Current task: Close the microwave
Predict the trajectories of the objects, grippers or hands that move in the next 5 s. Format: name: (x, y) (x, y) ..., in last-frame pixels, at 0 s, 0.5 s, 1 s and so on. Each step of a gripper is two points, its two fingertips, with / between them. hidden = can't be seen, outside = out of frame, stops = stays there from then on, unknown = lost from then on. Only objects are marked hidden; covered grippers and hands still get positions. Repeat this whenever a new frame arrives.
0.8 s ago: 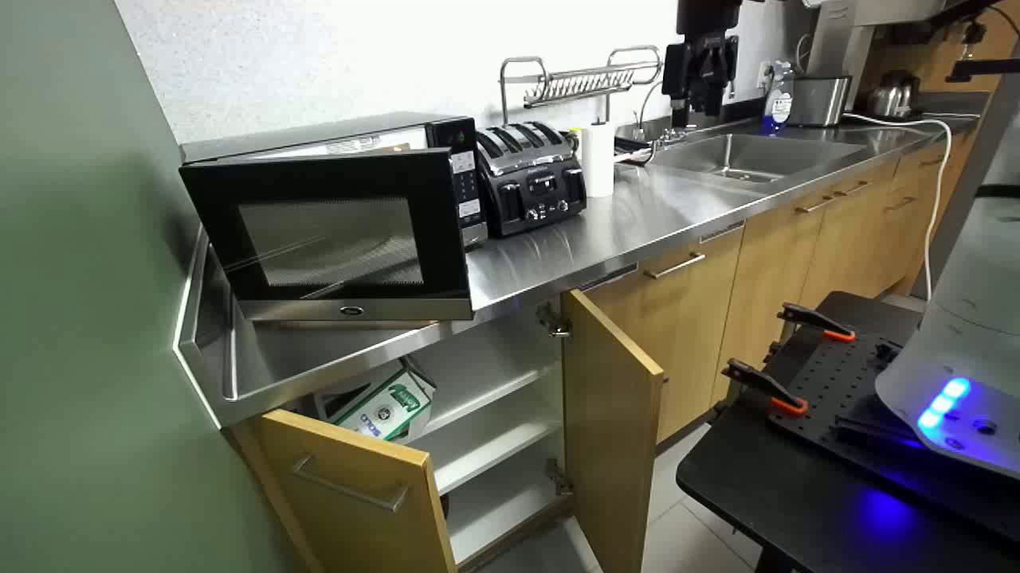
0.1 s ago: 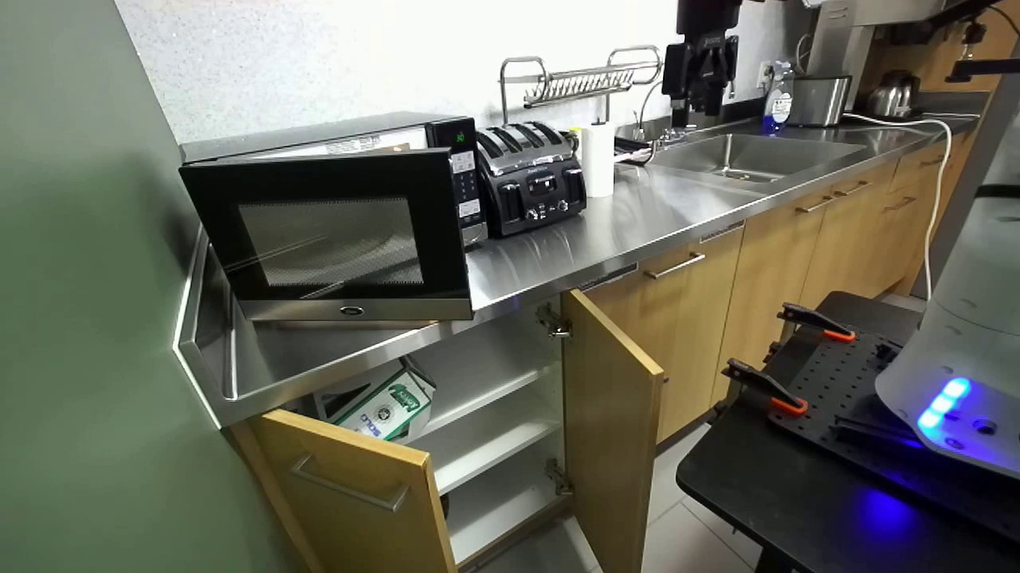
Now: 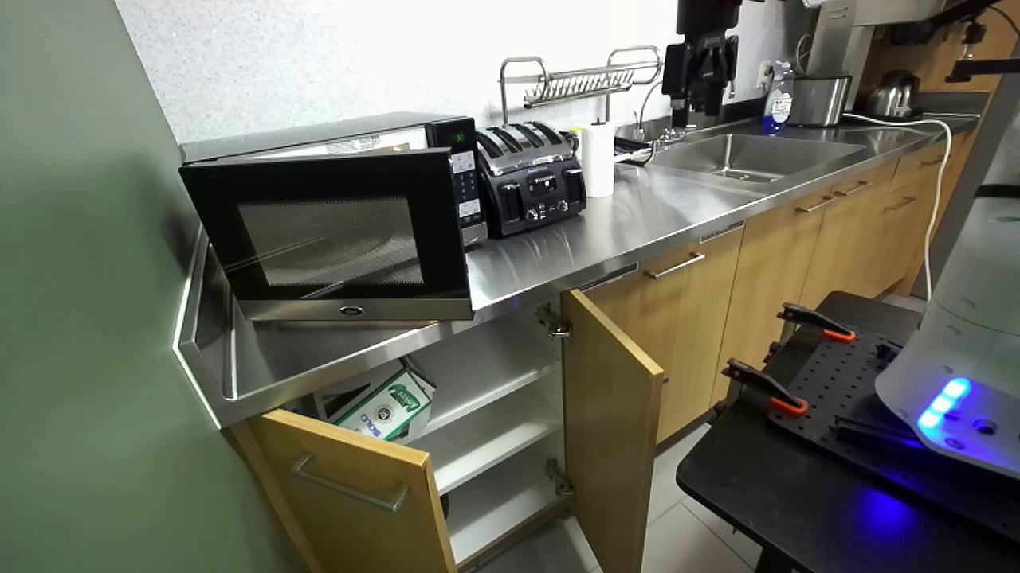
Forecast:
gripper: (709, 115)/(680, 126) (709, 115)/(679, 126) (639, 84)/(614, 101) (530, 62)/(510, 97) (530, 64)/(509, 99) (479, 28)/(468, 86) (426, 56)/(430, 103) (399, 151)/(400, 156) (413, 181)/(413, 182) (418, 188)/(418, 188) (418, 162)/(418, 162)

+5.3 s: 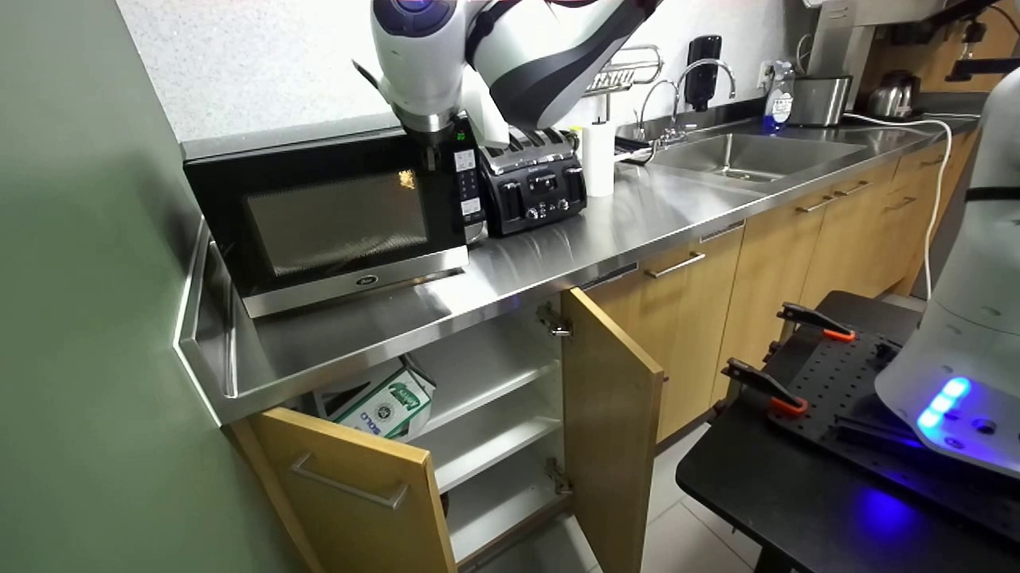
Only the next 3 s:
gripper: (429, 153)/(429, 153) (437, 141)/(437, 142) (436, 135)/(435, 136) (435, 136)/(435, 137) (431, 136)/(431, 136) (430, 136)/(430, 137) (439, 118)/(439, 118)

